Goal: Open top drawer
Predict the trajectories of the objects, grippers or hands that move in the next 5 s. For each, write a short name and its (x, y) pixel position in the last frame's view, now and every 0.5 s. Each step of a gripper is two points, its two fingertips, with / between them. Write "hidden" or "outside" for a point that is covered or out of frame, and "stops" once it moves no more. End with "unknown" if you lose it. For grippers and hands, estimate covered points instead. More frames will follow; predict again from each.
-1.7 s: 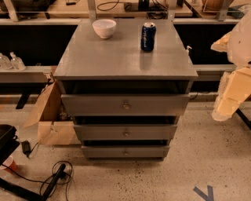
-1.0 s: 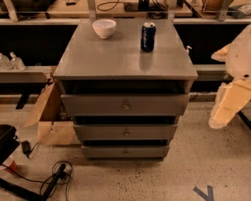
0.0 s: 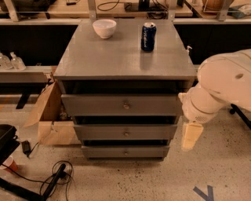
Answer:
gray top drawer: (125, 99) (125, 99) (125, 99) (125, 99) (125, 99) (125, 99) (125, 99) (125, 101) (125, 103) (125, 104) (125, 106)
robot gripper: (186, 149)/(179, 96) (183, 148)/(176, 98) (178, 143)/(171, 95) (172, 138)/(165, 94) (168, 133)/(163, 92) (166, 128)/(162, 91) (163, 122)/(161, 90) (163, 117)/(162, 101) (165, 114)/(163, 106) (166, 112)/(164, 108) (167, 117)/(166, 113)

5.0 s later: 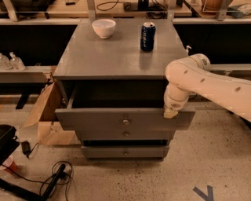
gray top drawer: (125, 106) (125, 109) (125, 111) (125, 112) (125, 112) (125, 112) (125, 112) (125, 112) (125, 112) (125, 115) (125, 119)
robot gripper: (167, 117)/(166, 113) (170, 122)/(169, 118) (174, 126)/(172, 121) (178, 130)/(176, 124) (176, 133)/(173, 118) (172, 137)/(166, 106) (168, 141)/(160, 95) (166, 143)/(159, 103) (165, 139)/(161, 116) (166, 136)/(164, 129) (169, 141)/(168, 136)

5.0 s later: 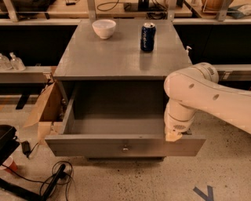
gray top drawer: (125, 119) (125, 119) (125, 119) (125, 119) (125, 119) (125, 119) (125, 119) (125, 119) (125, 121) (125, 124) (125, 128)
robot gripper: (169, 141)/(168, 136) (169, 141)/(168, 136) (170, 145)/(167, 129) (172, 149)/(168, 118) (177, 149)/(172, 108) (175, 125)/(173, 109) (167, 117)/(165, 112) (161, 125)/(160, 121) (164, 137)/(163, 133) (169, 146)/(168, 141) (171, 153)/(170, 149)

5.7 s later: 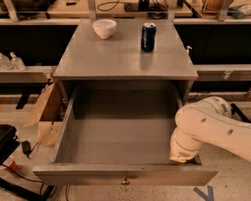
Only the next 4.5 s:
robot gripper: (174, 163)/(172, 158) (174, 163)/(172, 158) (173, 164)/(171, 158) (173, 166)/(171, 159) (173, 167)/(171, 160) (179, 145)/(176, 126) (194, 116)/(191, 102) (216, 100)/(216, 83) (240, 118)/(248, 62) (246, 128)/(249, 67)

